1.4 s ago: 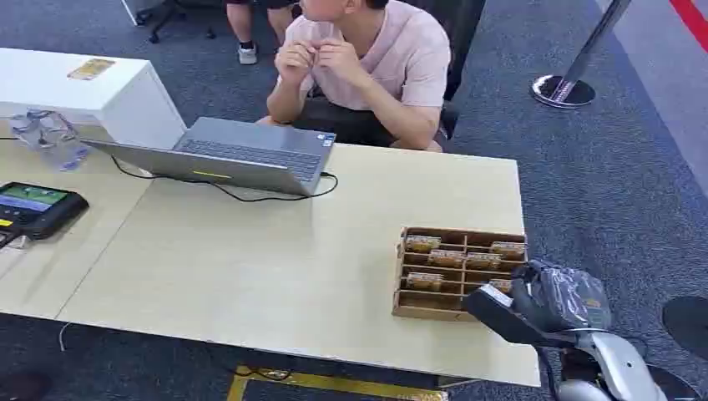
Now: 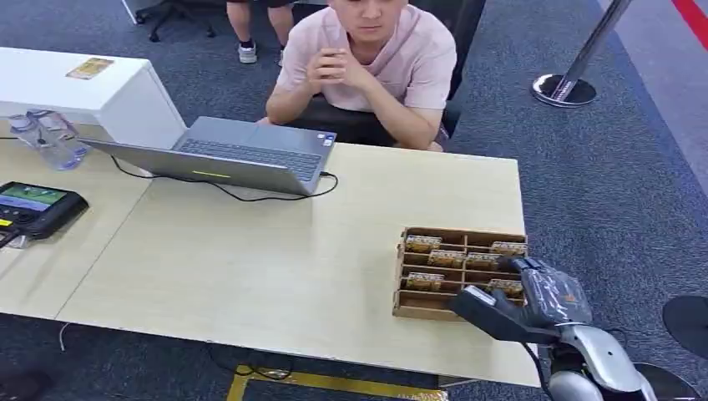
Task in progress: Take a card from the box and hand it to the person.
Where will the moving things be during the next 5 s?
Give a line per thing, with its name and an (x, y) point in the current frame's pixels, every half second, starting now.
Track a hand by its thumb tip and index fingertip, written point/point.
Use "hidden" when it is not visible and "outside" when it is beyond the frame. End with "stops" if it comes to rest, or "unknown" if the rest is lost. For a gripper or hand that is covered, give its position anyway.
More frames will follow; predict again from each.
gold printed card: (506, 287) (506, 287) (506, 287) (506, 287) (506, 287) (506, 288) (507, 288) (510, 283) (520, 254) (468, 221) (422, 200)
five-fingered robot hand: (497, 292)/(500, 263) (500, 292)/(501, 264) (504, 292)/(501, 266) (503, 297)/(498, 274) (501, 298)/(498, 276) (503, 297)/(500, 278) (505, 294)/(503, 281) (509, 286)/(508, 278) (524, 259)/(523, 249) (471, 227)/(469, 218) (422, 205)/(420, 198)
human hand on the left: (335, 50)/(346, 51) (335, 49)/(346, 52) (334, 49)/(345, 52) (334, 49)/(345, 52) (334, 49)/(345, 52) (333, 49)/(344, 52) (333, 49)/(344, 52) (331, 49)/(342, 54) (325, 53)/(330, 64) (327, 56)/(332, 72) (327, 57)/(335, 76)
human hand on the right: (330, 49)/(320, 52) (330, 49)/(319, 52) (330, 49)/(319, 52) (330, 49)/(318, 52) (330, 49)/(317, 52) (330, 48)/(317, 52) (330, 48)/(317, 52) (337, 48)/(324, 53) (373, 49)/(357, 58) (422, 107)/(407, 130) (440, 155)/(422, 195)

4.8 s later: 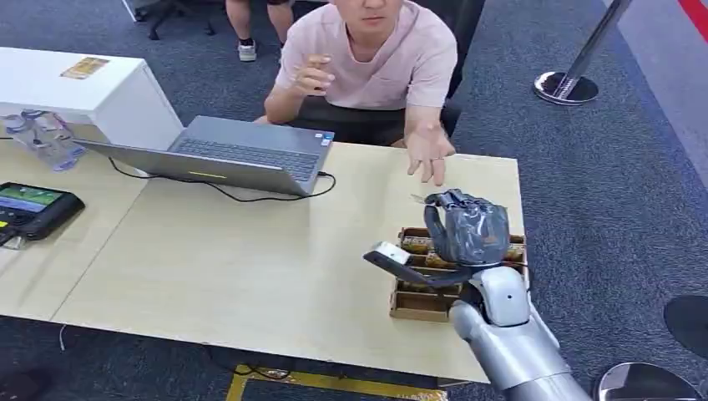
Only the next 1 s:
gold printed card: (428, 200) (413, 200) (399, 187)
five-fingered robot hand: (429, 207)/(427, 199) (412, 203)/(409, 196) (404, 215)/(416, 174)
human hand on the right: (452, 151)/(439, 184) (421, 161)/(397, 212) (388, 153)/(395, 182)

